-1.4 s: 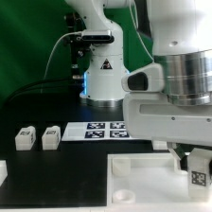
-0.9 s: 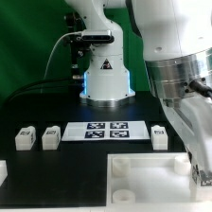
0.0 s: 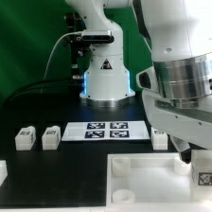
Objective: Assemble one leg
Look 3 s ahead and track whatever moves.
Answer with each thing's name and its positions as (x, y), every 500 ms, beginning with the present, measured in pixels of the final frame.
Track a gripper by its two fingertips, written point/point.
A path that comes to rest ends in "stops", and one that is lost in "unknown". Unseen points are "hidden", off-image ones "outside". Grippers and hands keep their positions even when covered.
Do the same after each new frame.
gripper: (192, 163)/outside (181, 169)/outside (185, 173)/outside (194, 170)/outside (200, 166)/(208, 177) (206, 166)/(205, 178) (206, 162)/(204, 182)

